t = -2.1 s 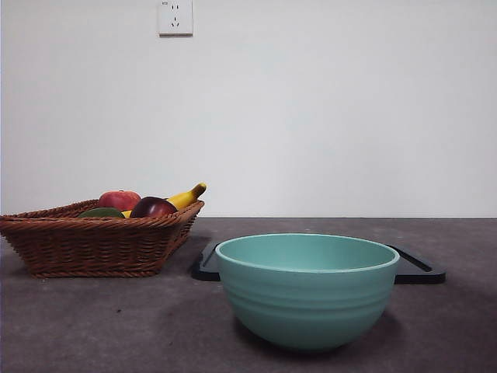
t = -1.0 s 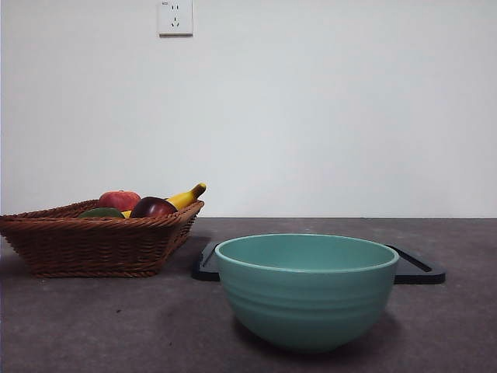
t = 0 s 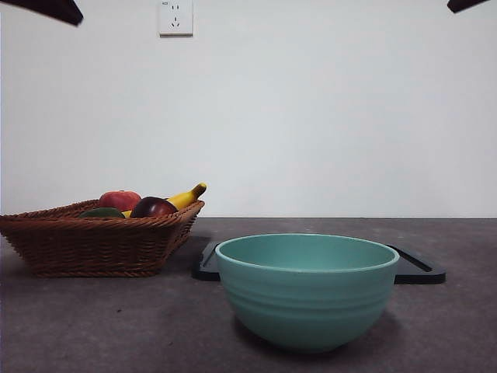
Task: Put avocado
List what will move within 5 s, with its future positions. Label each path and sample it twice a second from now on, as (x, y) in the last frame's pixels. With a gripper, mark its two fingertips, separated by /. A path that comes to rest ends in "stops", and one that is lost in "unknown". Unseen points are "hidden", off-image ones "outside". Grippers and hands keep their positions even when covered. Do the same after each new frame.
green avocado: (100, 229) (100, 229) (100, 229) (100, 229) (100, 229) (100, 229) (92, 228) (98, 149) (199, 61) (287, 165) (298, 228)
left gripper: (78, 26)/(82, 19) (69, 38)/(97, 13) (57, 70)/(122, 25) (64, 127)/(137, 99) (61, 211)/(132, 203) (64, 248)/(132, 245) (71, 250)/(112, 248) (77, 161)/(130, 162) (172, 82)/(242, 74) (261, 184)/(336, 185) (270, 248)/(345, 257)
right gripper: (448, 6)/(454, 12) (451, 13)/(477, 37) (436, 6)/(495, 62) (436, 6)/(495, 62) (436, 6)/(495, 62) (436, 6)/(495, 62) (436, 6)/(495, 62) (436, 6)/(495, 62) (436, 6)/(495, 62) (465, 8)/(495, 64) outside

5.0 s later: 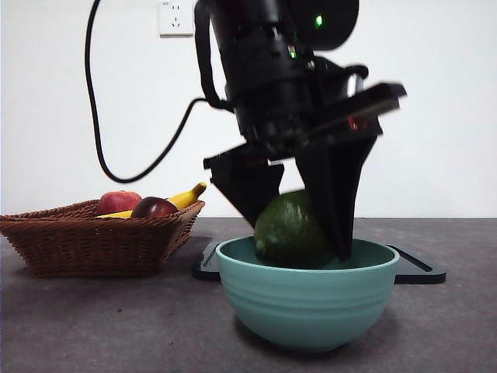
green avocado: (298, 231) (297, 281) (304, 281) (313, 283) (313, 283) (313, 283) (313, 283) (309, 282) (304, 281) (307, 231) (308, 211)
teal bowl: (307, 291) (301, 290) (304, 291) (307, 292) (308, 292) (308, 292) (308, 292) (309, 292) (307, 290) (309, 239) (310, 216)
left gripper: (270, 250)/(346, 260) (262, 304)/(333, 306) (264, 297)/(358, 295) (281, 207)/(377, 190) outside outside outside outside outside outside outside
right gripper: outside outside outside outside outside (447, 32)/(495, 95) (373, 168)/(445, 202) (360, 260)/(403, 266) (357, 275)/(373, 273) (355, 223)/(363, 222) (350, 193)/(368, 194)

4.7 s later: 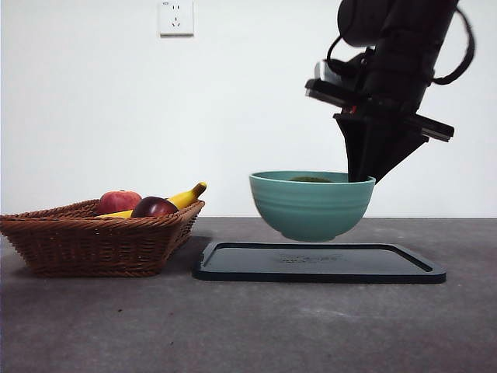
green avocado: (310, 200) (306, 218) (304, 233) stops
teal bowl: (312, 205) (308, 223) (305, 238) stops
right gripper: (357, 192)/(363, 191) (345, 194)/(372, 196) (352, 163)/(403, 167) (404, 66)/(479, 67) outside outside outside outside outside outside outside

